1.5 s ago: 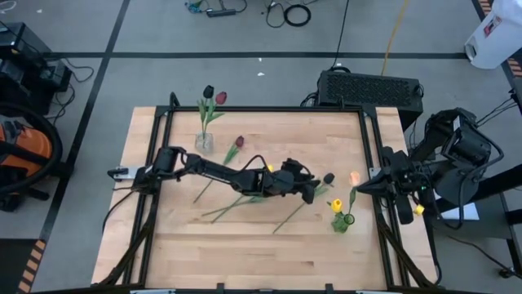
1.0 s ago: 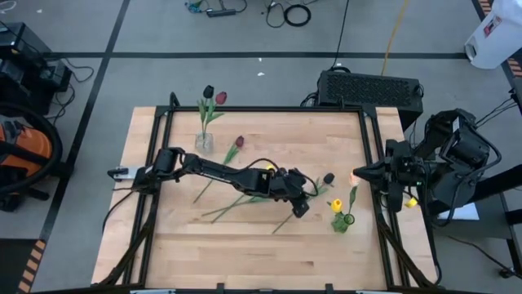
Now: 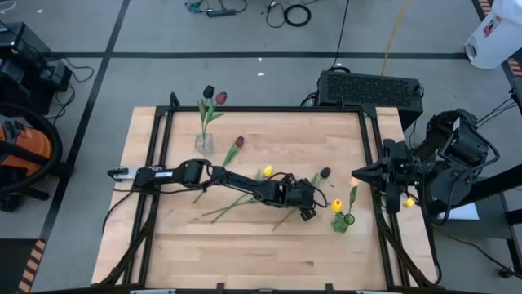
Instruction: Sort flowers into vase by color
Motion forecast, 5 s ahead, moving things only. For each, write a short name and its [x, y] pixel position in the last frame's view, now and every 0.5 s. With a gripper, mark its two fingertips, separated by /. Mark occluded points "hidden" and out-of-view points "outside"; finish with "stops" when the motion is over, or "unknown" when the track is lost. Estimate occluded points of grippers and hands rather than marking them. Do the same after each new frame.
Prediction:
black tulip: [304, 196] [303, 183] [301, 170] [278, 158] [247, 145] [205, 128] [189, 110] [191, 101] [195, 102] [199, 108] [204, 114]
robot's left gripper: [306, 189]/[311, 198] [303, 191]/[304, 192] [300, 168]/[300, 169] [274, 155]/[274, 155] [248, 145]/[248, 145] [209, 126]/[209, 126] [192, 112]/[193, 112] [196, 103]/[196, 103] [198, 103]/[198, 103] [201, 112]/[201, 113] [203, 117]/[203, 118]
robot's right gripper: [352, 174]/[352, 174] [352, 176]/[352, 176] [352, 178]/[352, 178] [352, 176]/[352, 176] [339, 154]/[339, 154] [319, 141]/[319, 141] [312, 136]/[312, 136] [312, 137]/[312, 137] [312, 130]/[312, 130] stops

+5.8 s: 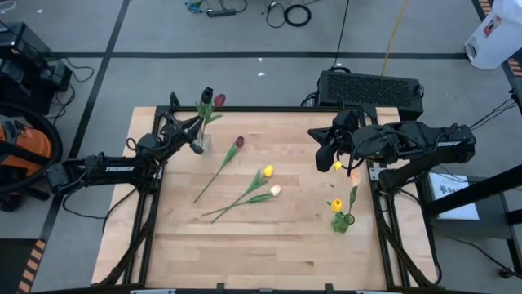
yellow tulip: [246, 192] [246, 192] [246, 192] [246, 192] [246, 192] [246, 192] [246, 192] [246, 192] [248, 190] [256, 171] [269, 121]
robot's left gripper: [202, 116]/[204, 119] [200, 114]/[203, 117] [183, 104]/[185, 106] [221, 107]/[223, 110] [244, 137]/[246, 140] [250, 158]/[252, 161] [251, 172]/[255, 178] [248, 184]/[252, 190] [244, 189]/[247, 194] [256, 172]/[256, 172] [269, 129]/[269, 129]

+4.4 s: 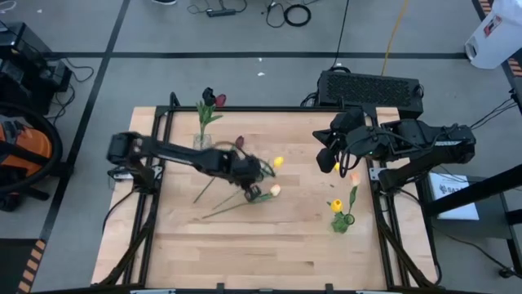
yellow tulip: [253, 180] [266, 131] [271, 123] [274, 125] [275, 128] [275, 129] [308, 113] [349, 116] [369, 130] [376, 139] [376, 152]
robot's left gripper: [253, 181]/[253, 182] [267, 131]/[267, 131] [273, 129]/[273, 129] [276, 134]/[276, 134] [276, 137]/[276, 137] [275, 135]/[276, 138] [271, 125]/[274, 133] [269, 128]/[271, 136] [268, 129]/[271, 137] stops
robot's right gripper: [313, 134]/[313, 134] [306, 130]/[306, 130] [298, 128]/[302, 122] [274, 138]/[278, 128] [270, 133]/[272, 128] [272, 131]/[272, 131] [300, 115]/[300, 115] [350, 111]/[350, 111] [367, 130]/[367, 130] [370, 144]/[370, 144] [376, 151]/[376, 151]

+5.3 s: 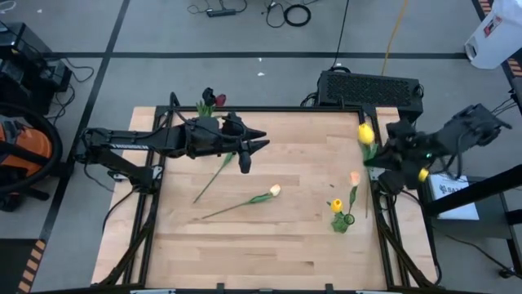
yellow tulip: [367, 162] [361, 187] [361, 193] [356, 200] [354, 203] [354, 202] [350, 204] [346, 208] stops
robot's right gripper: [363, 164]/[363, 164] [359, 188]/[359, 188] [358, 196]/[358, 196] [354, 204]/[354, 204] [351, 202]/[351, 202] [354, 198]/[354, 198] [350, 202]/[350, 202] [344, 210]/[344, 209] [344, 211]/[346, 206] [349, 216]/[351, 206] [365, 207]/[365, 198]

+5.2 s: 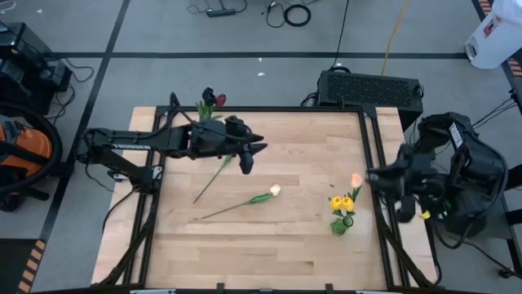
dark red tulip: [222, 167] [222, 167] [222, 167] [222, 167] [222, 167] [222, 167] [222, 167] [222, 167] [232, 166] [253, 145] [243, 108]
robot's left gripper: [264, 137]/[267, 144] [258, 147]/[261, 154] [239, 152]/[244, 156] [234, 152]/[240, 156] [236, 152]/[241, 156] [236, 151]/[243, 158] [229, 145]/[236, 153] [228, 152]/[234, 160] [236, 159]/[237, 160] [275, 142]/[275, 143] [246, 96]/[246, 96]
robot's right gripper: [365, 182]/[365, 175] [361, 140]/[362, 140] [346, 146]/[346, 145] stops

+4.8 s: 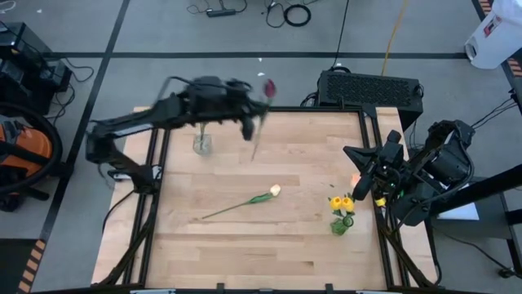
black tulip: [205, 117] [205, 117] [205, 117] [205, 117] [205, 117] [205, 117] [202, 121] [202, 121] [203, 126] stops
dark red tulip: [263, 114] [211, 98] [200, 102] [195, 105] [193, 105] [193, 111] [195, 118] [196, 119] [198, 122] stops
clear glass vase: [202, 145] [202, 145] [202, 145] [202, 145] [202, 145] [202, 145] [201, 149] [202, 151] stops
robot's left gripper: [271, 109]/[271, 109] [217, 88]/[217, 88] [202, 89]/[202, 90] [197, 90]/[197, 90] [192, 89]/[192, 89] [192, 100]/[192, 100] [194, 109]/[194, 110] [195, 111]/[197, 111] [199, 114]/[201, 115] [198, 115]/[204, 117] [192, 111]/[198, 114]

